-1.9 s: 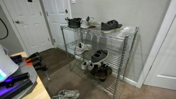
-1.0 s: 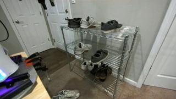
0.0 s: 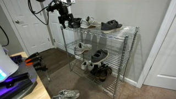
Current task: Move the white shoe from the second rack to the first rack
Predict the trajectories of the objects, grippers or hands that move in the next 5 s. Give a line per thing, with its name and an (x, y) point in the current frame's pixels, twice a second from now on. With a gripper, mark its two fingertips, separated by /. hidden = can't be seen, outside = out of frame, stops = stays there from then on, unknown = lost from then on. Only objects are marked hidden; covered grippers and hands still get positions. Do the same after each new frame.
gripper: (72, 27)/(65, 28) (77, 33)/(70, 32) (80, 32)/(73, 31) (80, 32)/(73, 31) (79, 37)/(72, 36) (81, 44)/(75, 42) (84, 47)/(78, 45) (85, 46)/(79, 45) (81, 45)/(76, 44) (78, 45)/(72, 44) (81, 47)/(76, 45)

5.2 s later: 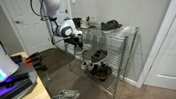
white sneaker with brown sole: (83, 49) (83, 49) (82, 49) (82, 49) (82, 49) (81, 48) (80, 48) (77, 47) (73, 45) (70, 42) (67, 37)
gripper: (82, 49)/(76, 48) (83, 51)/(79, 50) (83, 51)/(81, 50) (82, 51)/(82, 51) (83, 51)/(83, 51) (82, 50)/(82, 50) (81, 50)/(81, 50) (79, 49)/(78, 48) (75, 46)/(74, 46) (73, 42)/(72, 42) (70, 37)/(69, 37)

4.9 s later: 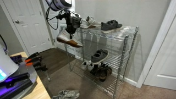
white sneaker with brown sole: (69, 40) (63, 31) (62, 23) (71, 21) (83, 22) (90, 24) (92, 24) stops
gripper: (71, 39)/(70, 39) (65, 28)/(64, 28) (60, 17)/(59, 18) (67, 14)/(66, 14) (84, 21)/(83, 22) (92, 24)/(91, 24) (94, 25)/(93, 25) (94, 26)/(93, 26) (94, 26)/(94, 26) (94, 26)/(94, 26) (95, 27)/(93, 27)

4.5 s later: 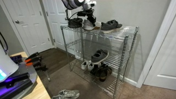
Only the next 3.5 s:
gripper: (94, 26)/(94, 26) (95, 27)/(93, 27) (96, 27)/(93, 26) (96, 27)/(91, 26) (93, 23)/(88, 23) (88, 18)/(83, 19) (86, 19)/(81, 20) (84, 20)/(79, 21)

